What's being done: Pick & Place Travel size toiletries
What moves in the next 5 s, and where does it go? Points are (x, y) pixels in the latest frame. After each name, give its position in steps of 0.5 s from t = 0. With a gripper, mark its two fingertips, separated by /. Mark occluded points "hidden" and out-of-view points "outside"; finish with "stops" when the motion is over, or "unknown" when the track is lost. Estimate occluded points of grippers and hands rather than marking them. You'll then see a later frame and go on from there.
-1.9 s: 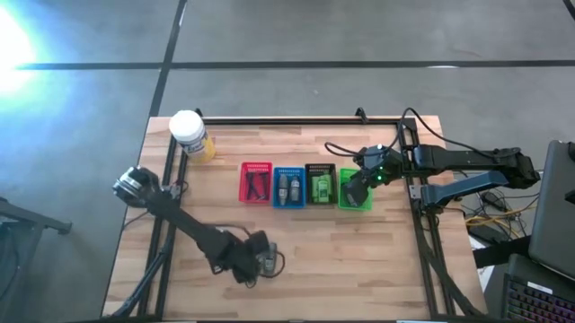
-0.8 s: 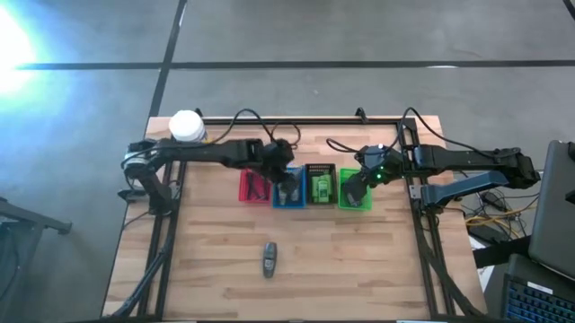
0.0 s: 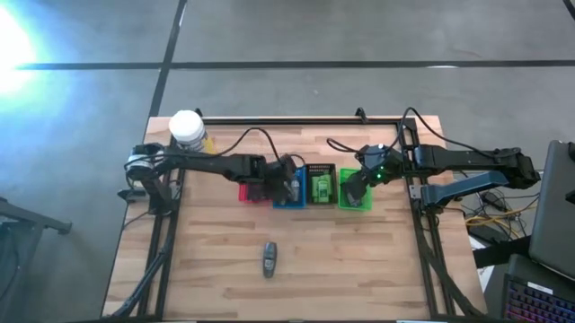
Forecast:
gray travel bottle: (270, 259) (270, 259) (270, 259) (270, 259) (270, 259) (270, 259) (270, 259) (277, 267) (282, 267) (286, 267) (288, 266)
robot's left gripper: (285, 177)/(277, 184) (289, 175)/(279, 178) (294, 175)/(280, 179) (280, 158)/(277, 174) (266, 194)/(265, 211) (259, 241)/(263, 256) (269, 251)/(256, 262) (279, 252)/(264, 256) (282, 251)/(267, 258) (284, 262)/(273, 276) (287, 254)/(280, 270)
robot's right gripper: (341, 185)/(351, 178) (342, 185)/(351, 178) (343, 187)/(351, 180) (342, 190)/(352, 182) (341, 193)/(352, 183) (344, 211)/(352, 202) (346, 217)/(353, 207) stops

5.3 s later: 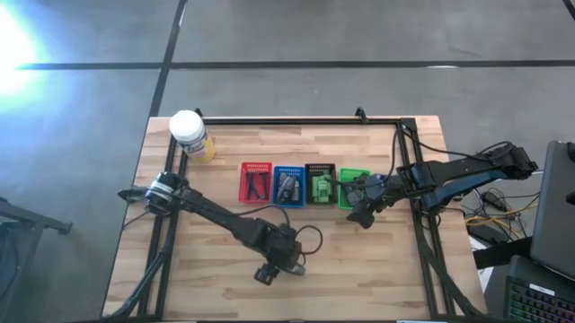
gray travel bottle: (288, 266) (288, 266) (291, 253) (304, 213) (299, 190) (294, 187) (293, 187) (293, 187) (292, 187) stops
robot's left gripper: (287, 256)/(280, 271) (288, 257)/(280, 272) (289, 254)/(283, 266) (298, 203)/(303, 214) (299, 183)/(297, 196) (298, 169)/(287, 171) (294, 175)/(283, 176) (297, 180)/(286, 184) (295, 183)/(284, 187) (296, 179)/(283, 184) (297, 166)/(284, 174)
robot's right gripper: (347, 219)/(356, 207) (348, 218)/(356, 207) (348, 219)/(357, 208) (349, 200)/(359, 194) (349, 196)/(361, 189) (352, 196)/(362, 191) (353, 196)/(364, 191) stops

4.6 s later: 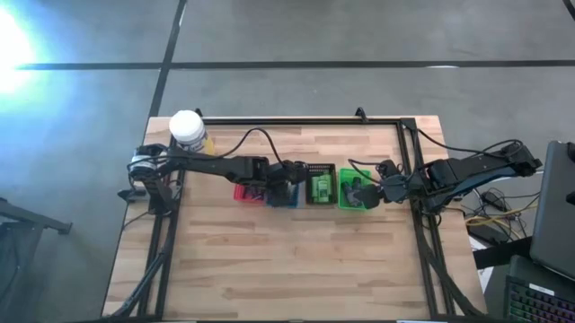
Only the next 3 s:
robot's left gripper: (296, 177)/(283, 182) (296, 165)/(286, 177) (287, 174)/(287, 193) (265, 170)/(263, 186) (241, 169)/(238, 184) (232, 169)/(231, 183) unknown
robot's right gripper: (354, 196)/(368, 191) (355, 199)/(367, 191) (346, 201)/(351, 191) (363, 182)/(360, 173) (376, 186)/(371, 177) (376, 188)/(369, 177) unknown

